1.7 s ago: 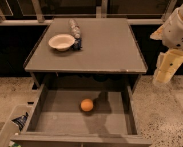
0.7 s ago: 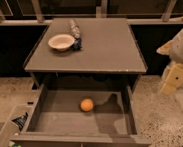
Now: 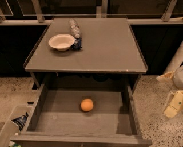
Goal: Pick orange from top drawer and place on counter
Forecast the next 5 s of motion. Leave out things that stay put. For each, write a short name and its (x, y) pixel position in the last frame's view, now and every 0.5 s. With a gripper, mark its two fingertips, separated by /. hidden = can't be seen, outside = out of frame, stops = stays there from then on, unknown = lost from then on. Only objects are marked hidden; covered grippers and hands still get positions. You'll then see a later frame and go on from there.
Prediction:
robot gripper: (157, 78)/(165, 118) (151, 81)/(156, 120) (133, 82)/(138, 122) (123, 79)/(129, 121) (119, 78)/(126, 120) (115, 85)/(117, 131) (106, 92)/(105, 138) (98, 95)/(97, 142) (99, 94)/(95, 141) (93, 93)/(82, 146) (91, 92)/(77, 145)

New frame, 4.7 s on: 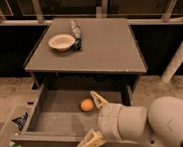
robot gripper: (91, 92)/(78, 146) (90, 91)/(76, 144) (89, 90)/(75, 141) (91, 85)/(77, 130) (96, 76)/(81, 117) (96, 71)/(84, 111) (97, 63)/(88, 99) (97, 60)/(89, 96) (97, 63)/(87, 101) (96, 74)/(85, 113) (102, 88)/(86, 124)

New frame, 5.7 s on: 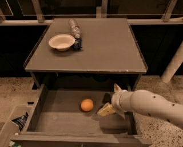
orange: (87, 105) (87, 105) (87, 105) (87, 105) (87, 105) (86, 106) (84, 109) (84, 109) (85, 107) (88, 104) (91, 102)
gray wooden drawer: (83, 115) (83, 115) (83, 115) (83, 115) (83, 115) (83, 115) (83, 115) (84, 112) stops
robot gripper: (115, 85)/(98, 114) (110, 80)/(96, 108) (105, 79)/(92, 108) (98, 81)/(88, 112) (91, 86)/(82, 118) (87, 93)/(79, 122) (83, 100)/(79, 122) (83, 100)/(80, 118) (85, 99)/(82, 115) (88, 96)/(85, 113) (91, 93)/(87, 111)

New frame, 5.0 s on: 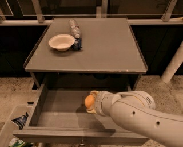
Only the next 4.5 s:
orange: (91, 102) (95, 93) (98, 78) (96, 60) (96, 47) (103, 50) (111, 53) stops
robot gripper: (91, 93)/(87, 111) (95, 84)/(92, 102) (97, 69)/(94, 86) (95, 52)/(93, 70) (96, 39)/(94, 57) (103, 43)/(101, 59) (110, 47)/(108, 61) (110, 47)/(108, 61) (109, 46)/(107, 60) (109, 44)/(107, 60)

